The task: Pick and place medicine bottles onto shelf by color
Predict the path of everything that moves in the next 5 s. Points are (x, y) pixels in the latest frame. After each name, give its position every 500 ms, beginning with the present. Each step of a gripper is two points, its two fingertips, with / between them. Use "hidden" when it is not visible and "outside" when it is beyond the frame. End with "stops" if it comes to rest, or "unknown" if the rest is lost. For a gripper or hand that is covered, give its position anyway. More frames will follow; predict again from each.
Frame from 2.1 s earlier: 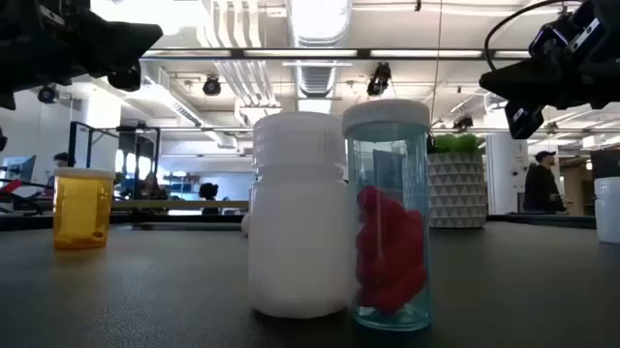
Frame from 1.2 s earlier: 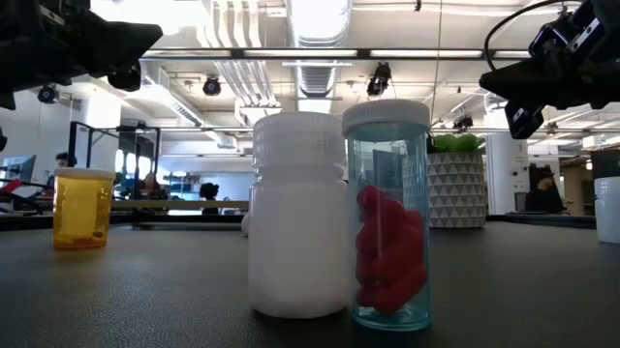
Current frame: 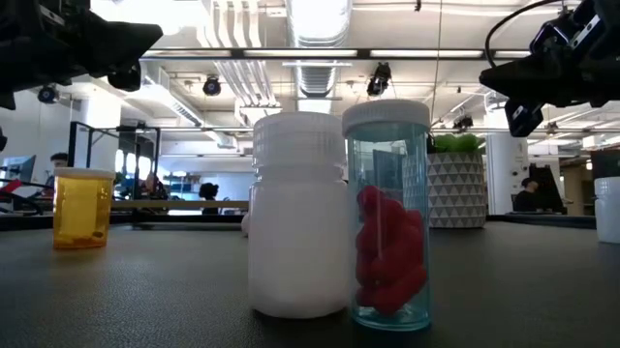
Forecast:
left gripper: (162, 30)/(158, 37) (162, 30)/(158, 37) (162, 30)/(158, 37) (157, 15)/(153, 24) outside outside outside outside outside outside outside
right gripper: (480, 77)/(482, 83) (479, 49)/(479, 56) (489, 11)/(486, 18) (487, 15)/(485, 21) (487, 15)/(485, 21) (489, 11)/(487, 17) outside outside (407, 0)/(398, 12) (385, 0)/(379, 27) (416, 27)/(408, 51)

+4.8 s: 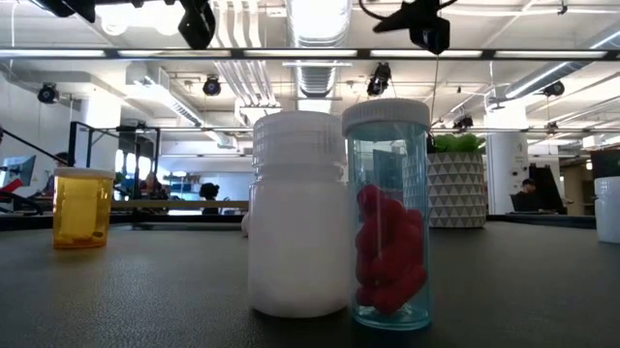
right gripper: (382, 0)/(373, 29) (468, 68)/(461, 83) (554, 135)/(548, 138) (600, 172)/(592, 169) (615, 185)/(607, 181) (589, 190)/(585, 187) (512, 190)/(508, 187) (436, 190)/(430, 188) (385, 188)/(380, 187) (375, 183)/(370, 182) (365, 179)/(360, 178)

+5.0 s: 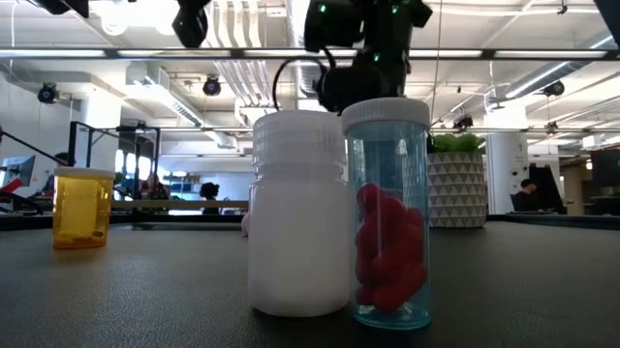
left gripper: outside (280, 31)/(278, 56) (307, 65)/(306, 86) (284, 140)/(279, 151) (275, 160)/(271, 166) (278, 171)/(274, 174) (286, 157)/(281, 162) (280, 166)/(277, 170) (277, 173)/(274, 175) (280, 180)/(277, 181) (288, 194)/(286, 195)
right gripper: (365, 179)/(360, 178) (392, 116)/(387, 118) (466, 129)/(459, 126) (506, 143)/(498, 139) (505, 145)/(497, 141) (501, 143)/(493, 138) stops

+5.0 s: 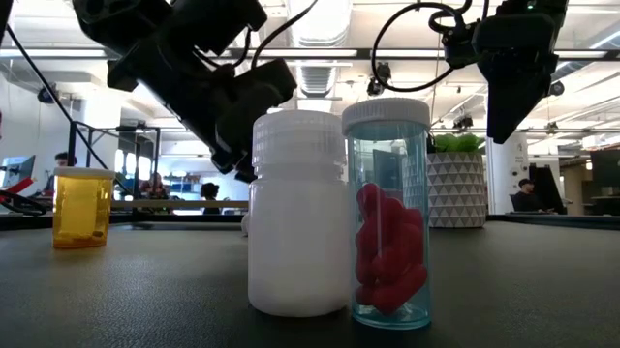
pink pill bottle: hidden hidden (239, 150) (192, 155) (159, 171) (162, 176) (166, 181) (169, 186) stops
left gripper: (288, 194)/(286, 195) (279, 171)/(277, 172) (244, 138)/(236, 139) (199, 146)/(188, 145) (166, 162)/(155, 161) (164, 168)/(163, 167) (162, 173)/(171, 173) (162, 171)/(180, 172) (174, 143)/(192, 144) (193, 113)/(212, 111) (241, 70)/(242, 77)
right gripper: (499, 143)/(490, 137) (499, 143)/(490, 137) (499, 143)/(490, 137) (497, 143)/(487, 137) (492, 142)/(483, 135) (488, 141)/(478, 133) (485, 140)/(474, 131) (481, 139)/(470, 129) (478, 138)/(467, 128) stops

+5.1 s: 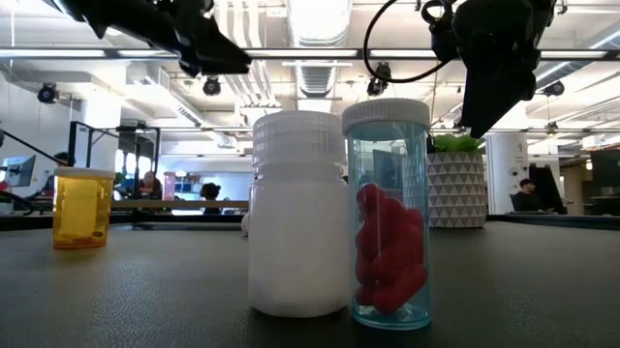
amber pill bottle: (82, 208) (82, 208) (82, 208) (82, 208) (82, 208) (83, 208) (86, 207) (106, 187) (151, 161) (195, 159) (200, 176)
left gripper: (250, 61)/(247, 71) (217, 54)/(224, 76) (148, 106)/(151, 102) (87, 145)/(111, 149) (87, 156)/(109, 159) (83, 174)/(104, 175) (79, 203)/(97, 198) (96, 187)/(111, 181) (149, 162)/(151, 157) (196, 159)/(184, 157) (203, 176)/(191, 174)
right gripper: (475, 137)/(463, 127) (475, 137)/(463, 127) (470, 135)/(458, 125) (469, 135)/(457, 124) (468, 134)/(455, 122) (467, 134)/(454, 121) (466, 133)/(453, 121) (463, 133)/(451, 119) (461, 132)/(449, 118) stops

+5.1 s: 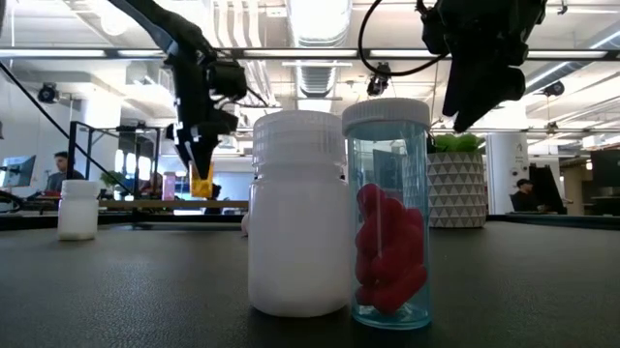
left gripper: (204, 179)/(193, 177) (206, 186)/(195, 183) (200, 189)/(189, 185) (202, 185)/(189, 180) (208, 168)/(194, 165) (228, 122)/(218, 125) (264, 76)/(257, 90) (306, 81)/(294, 97) (341, 127)/(319, 132) (331, 172)/(312, 175) (315, 184)/(298, 186)

